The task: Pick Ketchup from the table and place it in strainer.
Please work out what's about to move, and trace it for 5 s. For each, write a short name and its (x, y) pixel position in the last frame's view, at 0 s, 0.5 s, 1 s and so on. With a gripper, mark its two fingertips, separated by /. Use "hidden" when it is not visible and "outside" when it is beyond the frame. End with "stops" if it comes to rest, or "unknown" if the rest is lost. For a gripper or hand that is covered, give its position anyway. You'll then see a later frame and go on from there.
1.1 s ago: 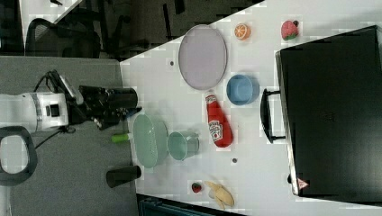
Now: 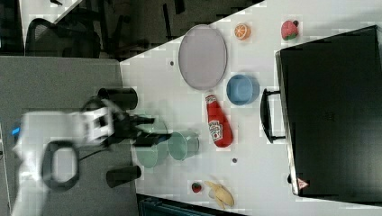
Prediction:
red ketchup bottle: (219, 122) (219, 122) (219, 122) (219, 122) (219, 122) (212, 127) (183, 133) (154, 139) (131, 144) (138, 147) (144, 146)
robot gripper: (171, 136)/(155, 121) (200, 130)/(184, 123) (217, 127)/(201, 125) (224, 126)/(208, 125) (230, 127)/(213, 126) (222, 132)/(205, 131) (193, 138)/(177, 137) (164, 143)/(149, 143) (141, 149)/(126, 149) (144, 151)/(130, 151) (137, 147)/(123, 144)

